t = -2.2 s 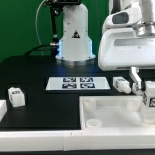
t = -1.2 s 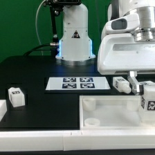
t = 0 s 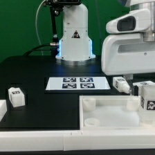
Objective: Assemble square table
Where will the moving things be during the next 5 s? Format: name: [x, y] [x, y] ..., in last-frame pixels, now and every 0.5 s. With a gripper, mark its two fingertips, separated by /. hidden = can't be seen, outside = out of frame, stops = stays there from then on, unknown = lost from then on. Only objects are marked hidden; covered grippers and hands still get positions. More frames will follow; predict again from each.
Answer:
gripper: [138, 95]/outside [138, 99]/outside [144, 99]/outside [145, 98]/outside [146, 98]/[153, 103] [141, 94]/outside [134, 96]/outside [139, 101]/outside [144, 100]/outside [145, 100]/outside [146, 99]/[153, 104]

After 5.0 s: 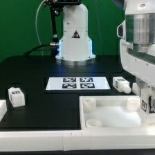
gripper: [146, 99]/[153, 104] [141, 96]/outside [133, 100]/outside [139, 100]/outside [144, 100]/outside [146, 99]/[154, 103] [142, 97]/outside [136, 98]/outside [139, 102]/outside [144, 101]/outside [145, 100]/outside

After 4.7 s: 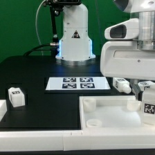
gripper: [144, 100]/outside [144, 99]/[154, 104] [141, 100]/outside [133, 101]/outside [134, 104]/outside [141, 104]/outside [144, 103]/[154, 108] [145, 101]/[152, 108] [140, 99]/outside [132, 102]/outside [130, 105]/outside

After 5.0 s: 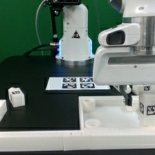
white square tabletop: [115, 115] [114, 115] [116, 115] [116, 113] [116, 111] [115, 115] stops
gripper: [130, 105]/outside [138, 104]/[153, 106] [143, 103]/[152, 108] [146, 102]/[149, 108] [147, 101]/[148, 107] [145, 85]/[154, 97] [143, 83]/[153, 94] [148, 79]/outside outside outside outside

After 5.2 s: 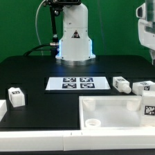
white table leg with tags: [146, 88] [146, 88] [146, 88] [146, 87] [146, 87] [144, 82] [137, 64] [128, 71] [116, 76] [96, 79] [87, 85]
gripper: outside outside [145, 74]/outside [142, 77]/[154, 85] [139, 84]/[149, 92] [141, 85]/[146, 89] [131, 63]/[137, 65] [126, 66]/[132, 68] [102, 77]/[112, 78] [96, 78]/[106, 78] [77, 86]/[87, 86]

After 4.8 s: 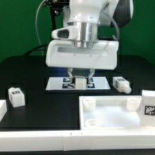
white table leg with tags: [81, 83] [96, 89] [96, 89] [96, 89] [96, 89] [96, 89] [96, 89] [96, 89] [95, 83] [93, 77] [92, 71]
gripper: [76, 82]/[85, 83] [89, 89]/[98, 89] [89, 90]/[103, 89] [88, 86]/[110, 84] [79, 83]/[100, 81] [84, 87]/[106, 87] [84, 88]/[106, 88] [86, 88]/[108, 90] [90, 89]/[103, 90] [88, 78]/[98, 78] [87, 74]/[98, 73]

